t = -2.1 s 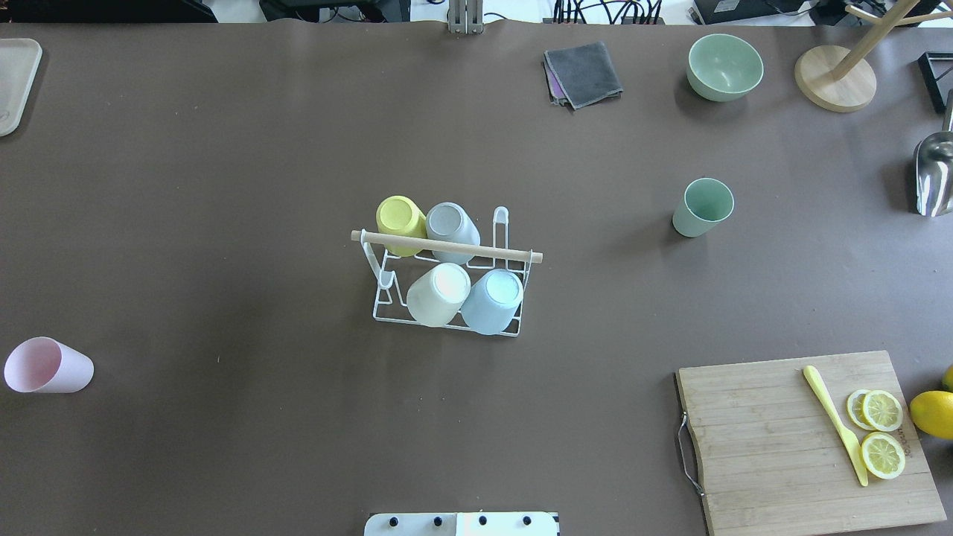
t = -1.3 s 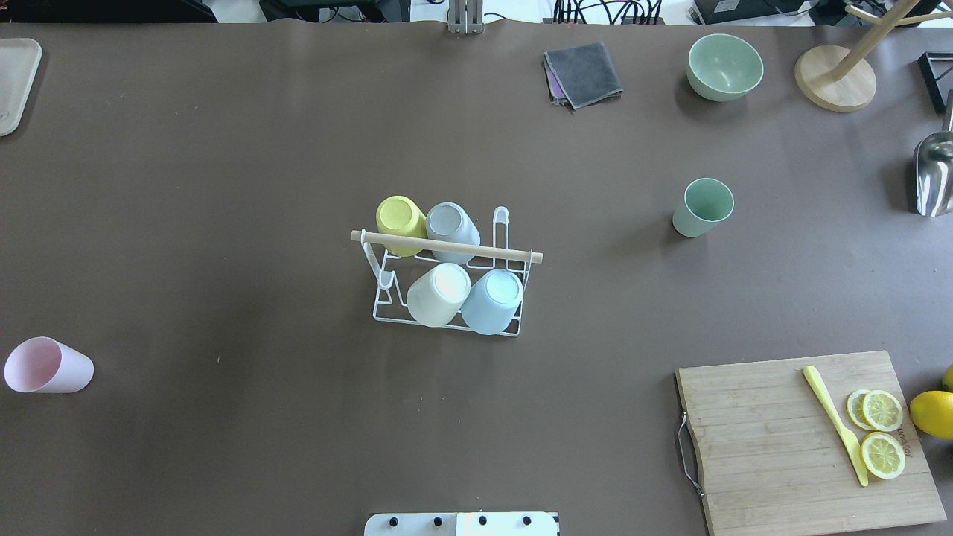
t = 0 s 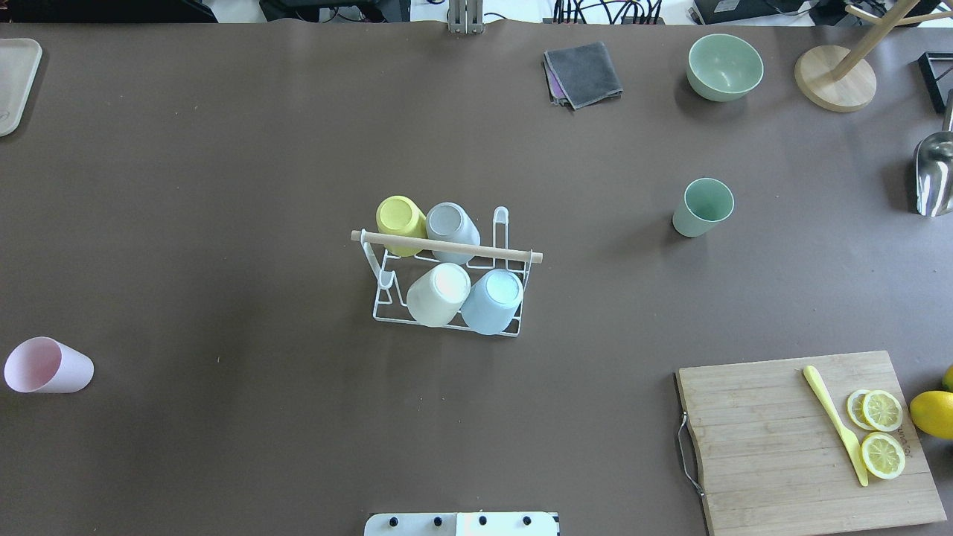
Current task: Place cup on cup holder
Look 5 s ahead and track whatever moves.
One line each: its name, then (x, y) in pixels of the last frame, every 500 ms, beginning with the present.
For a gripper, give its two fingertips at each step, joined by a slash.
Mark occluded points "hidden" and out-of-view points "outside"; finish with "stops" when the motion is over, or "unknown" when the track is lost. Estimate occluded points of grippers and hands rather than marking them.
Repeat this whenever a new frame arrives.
robot's left gripper: outside outside outside outside outside outside outside outside/(23, 222) (27, 232)/(73, 249) (55, 265)/(102, 283) (55, 283)/(102, 303)
robot's right gripper: outside outside outside outside outside outside outside outside (845, 163)/(906, 168) (746, 150)/(804, 148) (680, 150)/(734, 137)

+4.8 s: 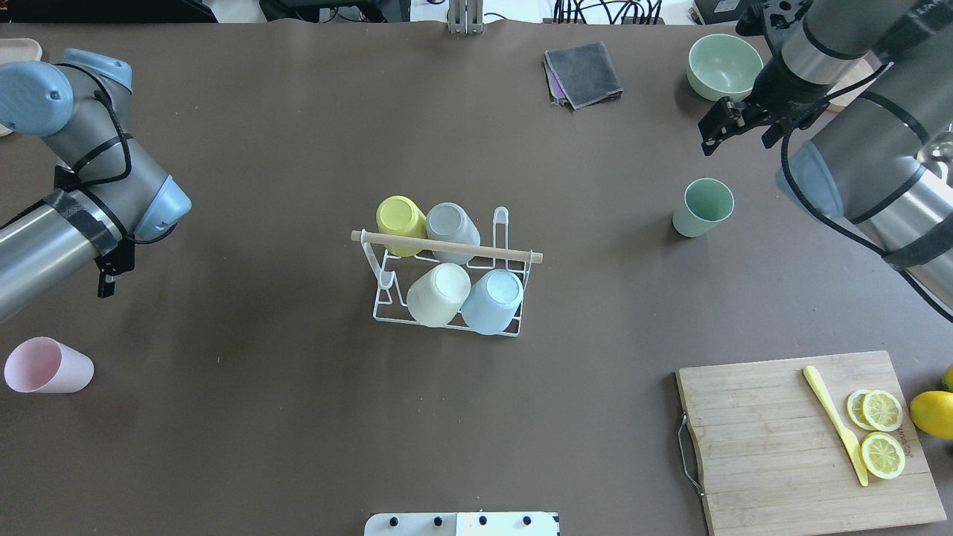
pink cup: (49, 366) (49, 366) (49, 366) (49, 366) (46, 369) (44, 371) (45, 372) (41, 371) (35, 365) (44, 321) (114, 252)
robot's left gripper: (57, 276)/(104, 295) (53, 291)/(100, 312) (41, 312)/(88, 335) (28, 325)/(75, 348) (20, 338)/(66, 360) (11, 348)/(56, 369) (18, 353)/(62, 372) (25, 362)/(64, 377) (14, 350)/(48, 361) (13, 314)/(46, 323) (86, 241)/(108, 251)
robot's right gripper: (708, 149)/(764, 142) (672, 151)/(723, 134) (669, 147)/(714, 126) (673, 165)/(717, 149) (662, 187)/(708, 174) (669, 204)/(714, 187) (675, 212)/(719, 192) (673, 215)/(717, 195) (675, 217)/(719, 197) (670, 224)/(713, 204) (673, 232)/(715, 210)

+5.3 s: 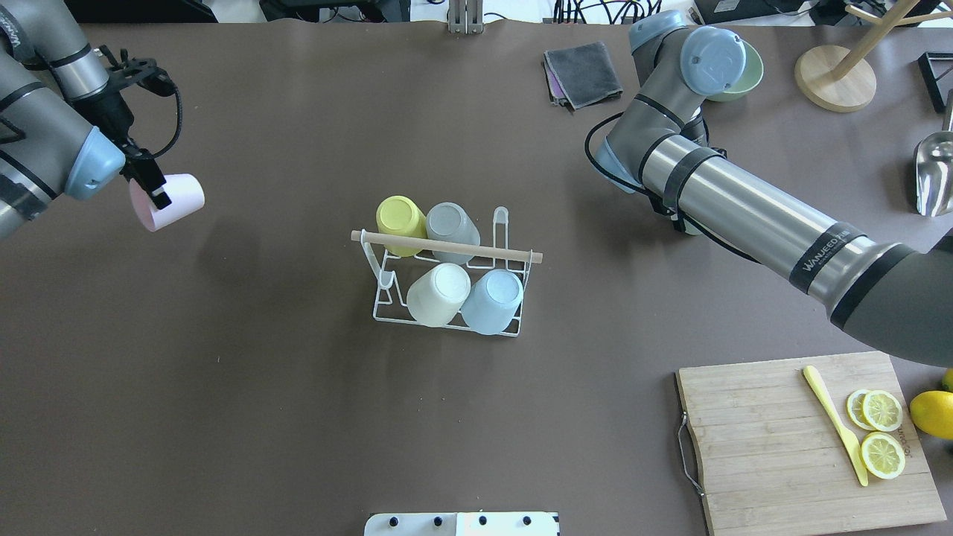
pink cup: (167, 201) (233, 174) (276, 159) (269, 169) (314, 210) (346, 259) (365, 270) (371, 259) (374, 258) (377, 262) (381, 269)
mint green cup: (704, 204) (692, 161) (676, 120) (652, 82) (620, 61) (575, 44) (535, 68) (508, 121) (496, 148) (488, 163) (483, 181)
robot's left gripper: (144, 193)/(163, 207) (227, 148)/(245, 163) (263, 168)/(279, 191) (253, 172)/(273, 202) (294, 208)/(323, 241) (326, 257)/(358, 288) (342, 269)/(376, 299) (355, 259)/(389, 287) (354, 254)/(388, 281) (357, 261)/(391, 287) (361, 267)/(395, 294)
robot's right gripper: (682, 229)/(712, 213) (672, 201)/(703, 186) (646, 141)/(676, 126) (614, 102)/(644, 86) (581, 62)/(613, 46) (531, 31)/(565, 17) (489, 52)/(522, 39) (471, 107)/(499, 91) (457, 147)/(481, 124) (454, 156)/(478, 129) (448, 176)/(472, 149)

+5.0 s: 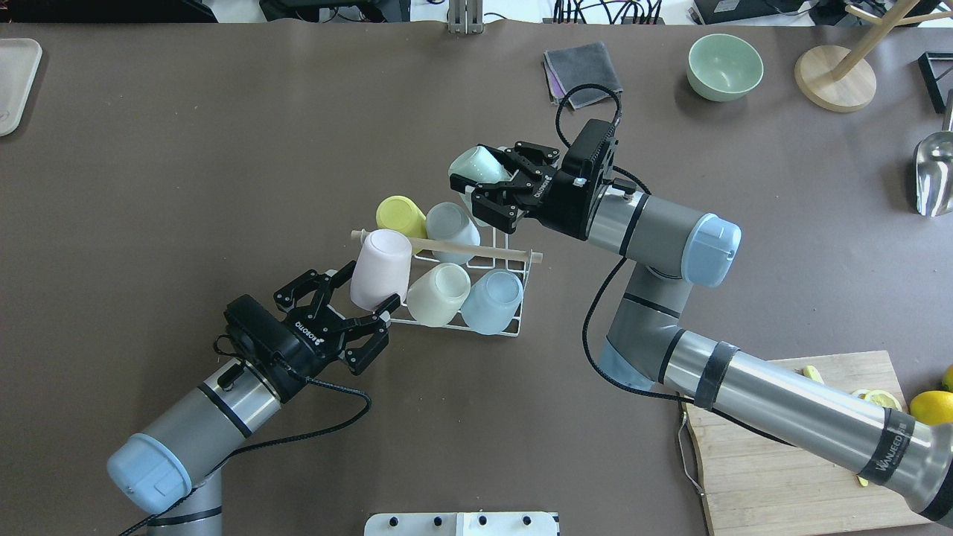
mint green cup: (482, 182) (486, 195) (492, 202) (502, 226) stops
robot's left gripper: (360, 266)/(395, 295) (343, 259)/(390, 300) (256, 265)/(296, 310) (135, 214)/(178, 235) outside/(10, 205) outside outside outside outside outside outside
robot's right gripper: (449, 178)/(472, 150) (452, 192)/(475, 164) (459, 196)/(483, 167) (477, 196)/(510, 157) (498, 123)/(537, 88) (530, 57)/(578, 29) (576, 93)/(625, 70) (639, 123)/(691, 109) (729, 150)/(789, 145) (867, 198)/(931, 189) outside

